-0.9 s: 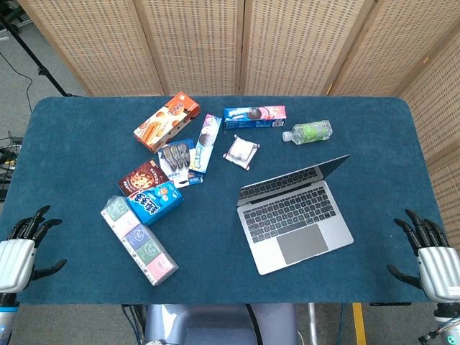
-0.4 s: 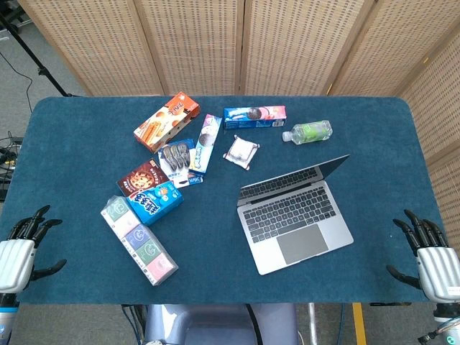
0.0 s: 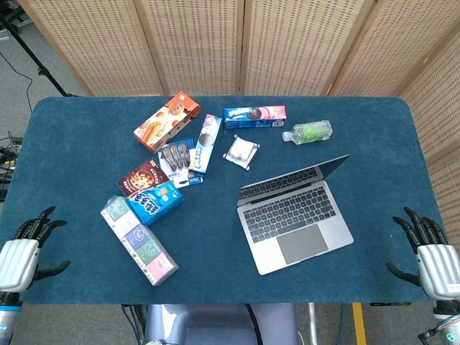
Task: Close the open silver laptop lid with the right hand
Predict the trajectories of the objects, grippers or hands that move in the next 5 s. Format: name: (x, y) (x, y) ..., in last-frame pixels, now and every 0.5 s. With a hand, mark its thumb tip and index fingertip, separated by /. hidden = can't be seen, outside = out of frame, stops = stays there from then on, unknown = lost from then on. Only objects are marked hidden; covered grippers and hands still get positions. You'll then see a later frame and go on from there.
left robot hand: (70, 262)/(66, 222) (76, 266)/(75, 227) (78, 267)/(78, 228) (79, 268)/(79, 229) (80, 268)/(80, 229) (80, 269)/(81, 230) (84, 271)/(86, 233) (85, 272)/(88, 234) (87, 273)/(90, 235) (88, 274)/(91, 236) (89, 275)/(93, 237)
right robot hand: (386, 264)/(393, 218) (380, 246)/(387, 199) (333, 217)/(328, 171) (305, 220)/(292, 179) (291, 220)/(273, 178) (278, 210)/(256, 168) (282, 208)/(258, 168) (284, 208)/(267, 175) (289, 207)/(275, 177) (297, 208)/(283, 179) (309, 208)/(296, 180)

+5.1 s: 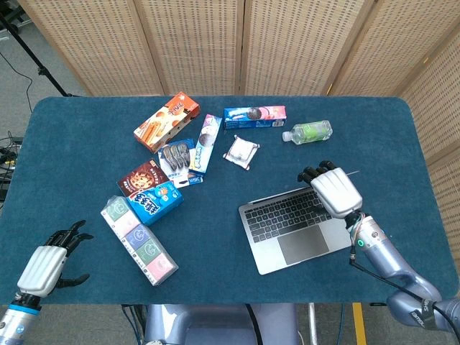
left robot hand: (89, 275)/(93, 237) (91, 277)/(96, 239) (92, 278)/(97, 240) (93, 279)/(99, 241) (93, 280)/(99, 242) (94, 281)/(100, 243) (95, 284)/(102, 245) (95, 285)/(103, 247) stops
right robot hand: (311, 208)/(298, 180) (321, 211)/(310, 182) (330, 221)/(319, 190) (337, 231)/(325, 200) (342, 236)/(330, 205) (349, 240)/(338, 209) (355, 245)/(345, 214) (356, 251)/(346, 220) (356, 257)/(346, 226) (353, 261)/(342, 231) (351, 263)/(341, 232)

